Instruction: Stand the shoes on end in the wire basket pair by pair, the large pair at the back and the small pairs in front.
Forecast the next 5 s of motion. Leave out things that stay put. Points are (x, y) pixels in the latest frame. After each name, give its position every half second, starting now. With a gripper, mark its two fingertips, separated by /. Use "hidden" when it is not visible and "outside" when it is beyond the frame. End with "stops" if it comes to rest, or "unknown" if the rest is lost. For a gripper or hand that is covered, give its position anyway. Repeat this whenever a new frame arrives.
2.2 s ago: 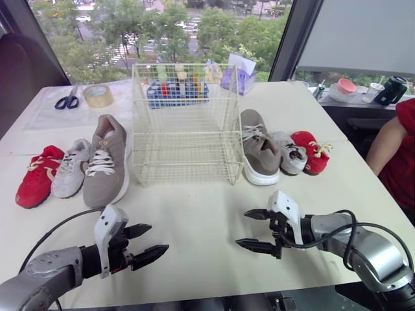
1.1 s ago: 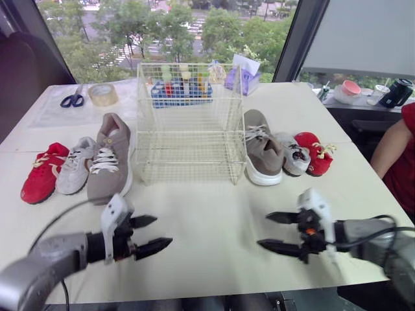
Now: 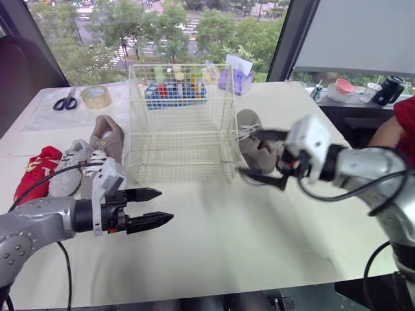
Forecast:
cream wire basket: (183, 126) (185, 125) (180, 127) (177, 129) stops
large taupe sneaker: (255, 147) (258, 147) (254, 147) (253, 146) (252, 146) (252, 147) (250, 147) (267, 121) (266, 53) (221, 55) (184, 68)
small red sneaker: hidden hidden (305, 150) hidden hidden (303, 150) (303, 151) (308, 150) (316, 147) stops
left gripper: (162, 193)/(174, 216) (163, 191)/(178, 213) (167, 189)/(182, 212) (170, 189)/(184, 212) (175, 189)/(190, 212) (187, 188)/(202, 211) (182, 194)/(198, 218) (172, 163)/(186, 182) (139, 98)/(146, 105) (128, 73)/(134, 72) (127, 66)/(133, 61)
right gripper: (250, 133)/(237, 169) (223, 160)/(219, 184) (213, 166)/(211, 177) (207, 160)/(209, 179) (221, 148)/(219, 174) (286, 131)/(261, 140) (265, 148)/(249, 152) (275, 118)/(268, 119) (293, 38)/(283, 49) (264, 45)/(257, 60) (261, 61)/(248, 78)

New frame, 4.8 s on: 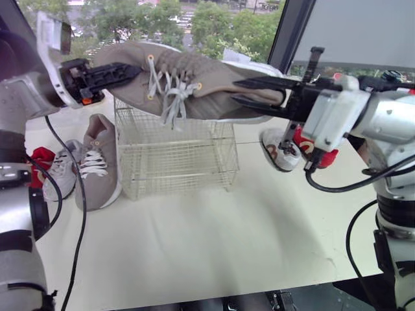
large taupe sneaker: (190, 83) (174, 46) (175, 26) (183, 33) (187, 38) (188, 41) (201, 50) (210, 29) (217, 31) (205, 65) (207, 82)
left gripper: (137, 73)/(142, 69) (113, 56)/(118, 50) (122, 52)/(126, 45) (137, 68)/(139, 62) (139, 76)/(142, 70) (140, 79)/(142, 73) (147, 89)/(150, 83) (160, 113)/(167, 111) (135, 124)/(158, 128) (124, 126)/(151, 132) (120, 130)/(146, 136)
right gripper: (232, 83)/(230, 97) (304, 27)/(274, 50) (278, 18)/(254, 25) (235, 29)/(223, 21) (232, 35)/(222, 29) (229, 34)/(221, 29) (232, 35)/(224, 31) (252, 7)/(242, 6) (246, 4)/(233, 12) (221, 41)/(209, 64) (219, 59)/(212, 91)

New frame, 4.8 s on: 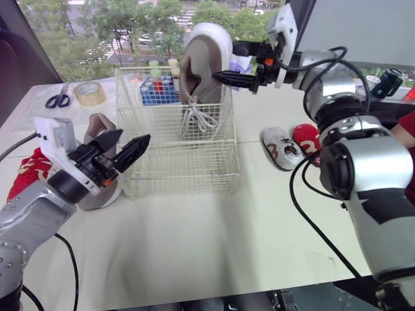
cream wire basket: (177, 131) (179, 130) (181, 130) (183, 130) (183, 129) (186, 128) (191, 129) stops
large taupe sneaker: (206, 82) (209, 83) (213, 84) (216, 85) (217, 85) (220, 83) (223, 86) (222, 87) (220, 88) (224, 87) (223, 87)
large taupe sneaker: (99, 163) (101, 161) (103, 159) (105, 157) (86, 113) (105, 35) (176, 16) (161, 32) (158, 40) (159, 32) (165, 60)
small white sneaker with brown laces: (282, 148) hidden hidden hidden hidden (288, 150) (290, 151) (290, 151) (288, 151) (292, 151) (292, 151)
small white sneaker with white laces: (64, 170) (66, 168) (68, 167) (71, 165) (71, 164) (72, 163) (75, 163) (77, 164) stops
small red sneaker: (315, 146) hidden hidden hidden hidden (323, 149) (325, 149) (325, 150) (323, 149) (327, 150) (327, 150)
left gripper: (123, 130)/(150, 135) (116, 131)/(140, 138) (109, 133)/(130, 141) (105, 135)/(120, 143) (68, 91)/(79, 95) (67, 14)/(81, 16) (141, 0)/(159, 0) (125, 0)/(151, 2) (123, 7)/(152, 10) (131, 2)/(160, 4) (140, 41)/(174, 49)
right gripper: (219, 45)/(211, 75) (218, 80)/(213, 115) (217, 114)/(214, 156) (216, 139)/(214, 185) (223, 124)/(219, 165) (241, 107)/(234, 144) (261, 100)/(249, 134) (259, 100)/(246, 133) (253, 100)/(240, 132) (252, 96)/(240, 129) (254, 99)/(241, 131)

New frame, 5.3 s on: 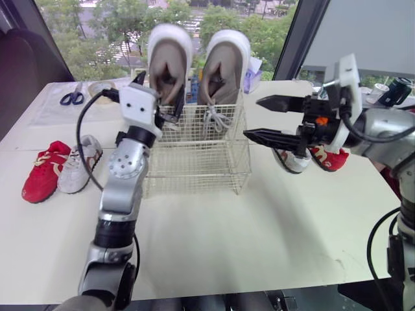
cream wire basket: (191, 130) (190, 131) (188, 132) (186, 132) (183, 132) (181, 132) (180, 132) (179, 132) (180, 132) stops
large taupe sneaker: (222, 87) (221, 88) (219, 88) (216, 88) (214, 88) (212, 88) (211, 87) (210, 86) (211, 86) stops
large taupe sneaker: (169, 83) (169, 85) (169, 86) (165, 87) (162, 88) (160, 88) (158, 87) (157, 86) (159, 86) (160, 86) (162, 85)
small white sneaker with brown laces: (291, 151) (289, 151) (287, 151) (284, 151) (277, 150) (275, 149) hidden hidden (212, 30) (194, 27) (136, 2)
small white sneaker with white laces: (79, 165) (78, 165) (77, 166) (76, 167) (73, 168) (72, 169) (71, 169) (70, 169) (71, 168) stops
small red sneaker: (326, 150) (323, 150) (321, 149) (319, 148) (317, 147) (316, 146) (316, 146) (317, 146) stops
left gripper: (145, 71)/(184, 85) (145, 112)/(174, 123) (151, 149)/(172, 159) (159, 170)/(179, 183) (160, 177)/(180, 192) (162, 180)/(180, 196) (123, 103)/(141, 117) (87, 0)/(103, 12) (151, 4)/(162, 16) (152, 16)/(160, 11) (108, 1)/(113, 0)
right gripper: (255, 102)/(243, 133) (297, 125)/(275, 140) (316, 148)/(290, 154) (304, 162)/(279, 168) (297, 162)/(271, 170) (289, 151)/(263, 160) (308, 82)/(286, 87) (314, 3)/(298, 12) (223, 17)/(205, 59) (235, 17)/(210, 53) (289, 0)/(257, 13)

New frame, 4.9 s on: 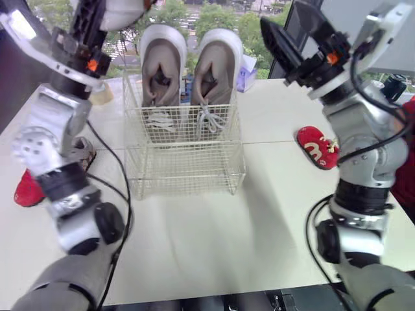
small white sneaker with brown laces: (126, 1) (175, 3) (196, 14) (205, 21) (213, 40) (215, 82) (217, 124) (220, 133) (223, 133) stops
small white sneaker with white laces: (74, 167) (71, 167) (71, 167) (71, 167) hidden hidden (69, 168) (70, 168) (71, 167) (73, 167) (52, 110)
left gripper: (98, 0)/(104, 0) (146, 3)/(149, 0) (166, 23)/(170, 17) (166, 47)/(174, 46) (157, 85)/(173, 91) (142, 110)/(163, 118) (127, 136)/(152, 144) (104, 143)/(125, 148) (77, 144)/(95, 146) (72, 147)/(81, 149) (33, 84)/(42, 88)
right gripper: (295, 0)/(261, 17) (263, 0)/(239, 0) (250, 0)/(236, 0) (260, 0)/(248, 0) (265, 11)/(255, 17) (246, 40)/(240, 59) (227, 68)/(225, 101) (222, 104)/(224, 143) (219, 141)/(227, 186) (218, 149)/(225, 195) (218, 146)/(224, 192)

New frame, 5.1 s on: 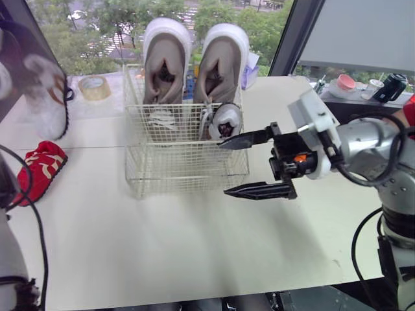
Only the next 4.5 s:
small white sneaker with white laces: (47, 96) (39, 36) (136, 63) (167, 108) (171, 129) (171, 129) (167, 130) (164, 131) stops
small red sneaker: hidden (318, 148) (324, 150) (326, 150) (325, 149) (324, 149) (320, 146) (317, 145) (315, 144) (315, 135)
left gripper: (23, 68)/(32, 73) (0, 6)/(5, 10) (104, 37)/(118, 42) (149, 93)/(159, 98) (150, 114)/(168, 121) (123, 123)/(150, 134) (128, 167)/(155, 182) (142, 198)/(168, 214) (145, 205)/(169, 222) (145, 201)/(167, 218)
right gripper: (218, 146)/(224, 192) (217, 145)/(223, 179) (230, 144)/(233, 174) (248, 144)/(249, 172) (252, 148)/(250, 174) (285, 132)/(273, 149) (335, 134)/(312, 142) (348, 146)/(322, 150) (337, 149)/(314, 155) (331, 144)/(310, 149)

